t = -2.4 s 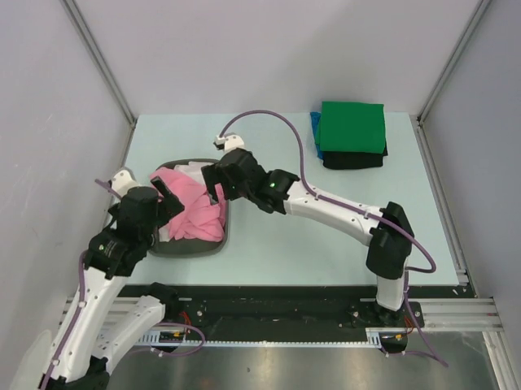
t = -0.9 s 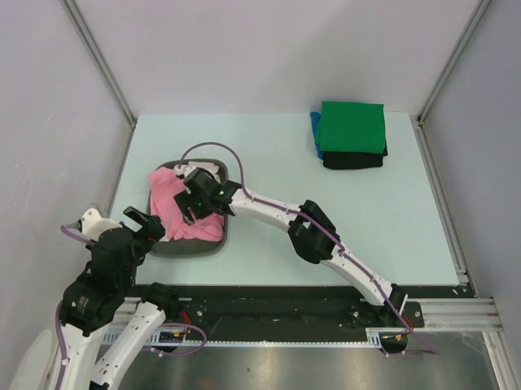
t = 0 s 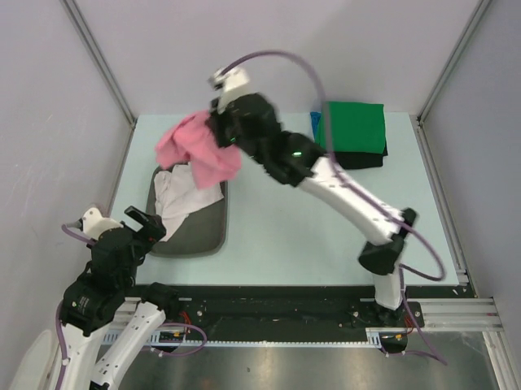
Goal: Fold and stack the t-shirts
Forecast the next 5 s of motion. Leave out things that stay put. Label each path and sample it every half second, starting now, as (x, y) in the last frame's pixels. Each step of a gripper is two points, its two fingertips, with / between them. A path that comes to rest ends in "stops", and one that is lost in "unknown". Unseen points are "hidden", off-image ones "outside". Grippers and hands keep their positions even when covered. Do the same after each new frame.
pink t-shirt: (199, 149) (309, 146) (327, 221) (322, 228) stops
dark grey plastic tray: (187, 208) (187, 208) (187, 208) (187, 208) (187, 208) (189, 193) (173, 156) (166, 140) (154, 140) (145, 142) (142, 145)
white t-shirt: (186, 193) (186, 193) (186, 193) (186, 193) (186, 193) (183, 176) (171, 143) (165, 129) (153, 131) (147, 134) (147, 135)
robot's left gripper: (133, 235)/(157, 215) (152, 222)/(177, 205) (179, 210)/(206, 198) (208, 220)/(236, 215) (221, 236)/(227, 235) (228, 213)/(228, 213) (207, 166)/(208, 166) (197, 162)/(198, 162) (181, 162)/(181, 162) (153, 167)/(177, 166) (175, 153)/(204, 151)
robot's right gripper: (211, 121)/(211, 121) (351, 131)/(351, 131) (308, 188)/(337, 186) (301, 188)/(330, 186) (307, 194)/(336, 192) (303, 193)/(331, 193) (293, 193)/(320, 193) (286, 199)/(312, 198) (281, 200)/(306, 200) (280, 201)/(304, 200) (290, 193)/(317, 191)

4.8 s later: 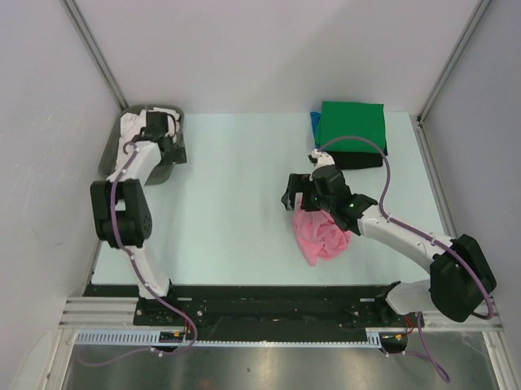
pink t-shirt: (322, 228) (322, 228) (322, 228) (322, 228) (295, 195) (266, 161) (317, 225) stops
robot's left gripper: (153, 165)/(180, 162) (225, 166)/(249, 170) (255, 220)/(270, 229) (253, 222)/(268, 232) (251, 223)/(266, 232) (244, 223)/(261, 232) (246, 224)/(263, 232) (256, 232)/(275, 236) (263, 226)/(283, 230) (262, 227)/(282, 231) (257, 223)/(276, 227)
robot's right gripper: (283, 199)/(309, 197) (310, 189)/(339, 187) (291, 224)/(317, 217) (310, 222)/(314, 221) (297, 186)/(297, 186) (336, 129)/(336, 129) (364, 193)/(399, 199) (316, 202)/(344, 201) (297, 216)/(315, 212) (309, 201)/(309, 201) (354, 141)/(354, 141)

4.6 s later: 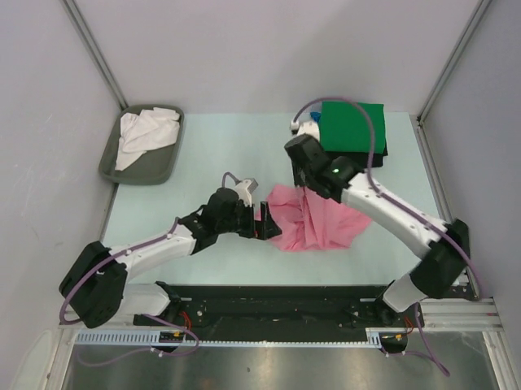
pink t-shirt: (313, 218) (320, 223) (327, 227) (327, 227) (327, 227) (327, 227) (327, 227) (327, 227) (327, 227) (323, 213) (313, 204)
robot's left gripper: (261, 227)/(281, 231) (254, 220)/(274, 226) (252, 225)/(272, 230) (256, 215)/(276, 218) (264, 220)/(264, 220) (235, 169)/(243, 169) (251, 191)/(275, 193) (268, 183)/(289, 185) (280, 187)/(280, 187) (273, 167)/(273, 167) (256, 143)/(256, 143)
robot's right gripper: (303, 172)/(303, 172) (382, 165)/(382, 165) (370, 185)/(407, 190) (340, 202)/(372, 203) (349, 205)/(381, 207) (348, 205)/(381, 208) (345, 208)/(377, 210) stops

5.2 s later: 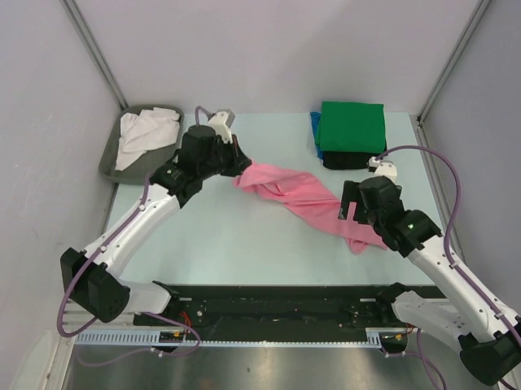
pink t-shirt: (309, 203) (281, 214) (274, 218) (269, 222) (270, 232) (270, 237) (270, 237) (271, 237) (276, 232) (273, 197) (258, 222)
robot's left gripper: (250, 160)/(250, 160) (210, 165)/(210, 165) (200, 172)/(200, 172) (203, 176)/(203, 176) (202, 177)/(202, 177) (202, 178)/(202, 178) (203, 180)/(203, 180) (204, 181)/(204, 181) (202, 177)/(202, 177) (187, 161)/(187, 161) (183, 163)/(183, 163)
robot's right gripper: (344, 206)/(375, 209) (343, 204)/(372, 209) (331, 217)/(354, 221) (342, 215)/(342, 215) (315, 281)/(344, 276) (318, 232)/(347, 234) (314, 237)/(340, 240) (317, 239)/(317, 239) (331, 204)/(331, 204) (342, 156)/(342, 156) (300, 268)/(300, 267)

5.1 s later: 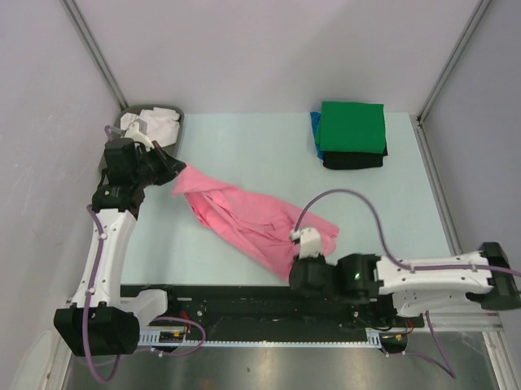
pink t-shirt: (256, 226) (256, 227) (256, 227) (256, 228) (256, 228) (259, 226) (267, 220) (276, 210) (303, 224) (296, 234) (285, 244)
robot's left gripper: (183, 164)/(183, 164) (184, 163)/(184, 163) (185, 165)/(185, 165) (187, 168)/(187, 168) (187, 168)/(187, 168) (187, 168)/(187, 168) (191, 170)/(191, 170) (173, 150)/(173, 150) (166, 160)/(166, 160) (160, 170)/(160, 170) (205, 189)/(205, 189)
robot's right gripper: (298, 279)/(301, 278) (287, 242)/(318, 237) (290, 211)/(314, 208) (277, 226)/(294, 220) (282, 231)/(292, 227) (294, 228)/(294, 228) (339, 177)/(339, 177) (385, 157)/(385, 157) (471, 157)/(471, 157) (460, 139)/(460, 139) (341, 127)/(341, 127)

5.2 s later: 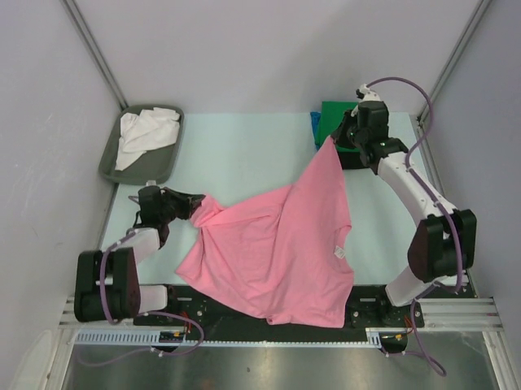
pink t-shirt: (281, 248) (277, 239) (277, 238) (277, 238) (277, 238) (277, 238) (277, 238) (274, 231) (274, 238) (290, 283) (305, 327)
robot's left gripper: (203, 196)/(203, 196) (191, 174)/(193, 159) (182, 196)/(192, 176) (191, 217)/(200, 200) (190, 213)/(198, 199) (190, 212)/(196, 200) (191, 206)/(191, 206) (188, 187)/(188, 187) (178, 148)/(178, 148) (154, 173)/(154, 173) (134, 234)/(134, 234)
robot's right gripper: (334, 134)/(334, 134) (335, 117)/(335, 117) (331, 126)/(331, 126) (328, 132)/(328, 132) (329, 136)/(329, 136) (329, 136)/(329, 136) (329, 136)/(329, 136) (332, 131)/(332, 131) (385, 125)/(385, 125) (509, 199)/(509, 199) outside

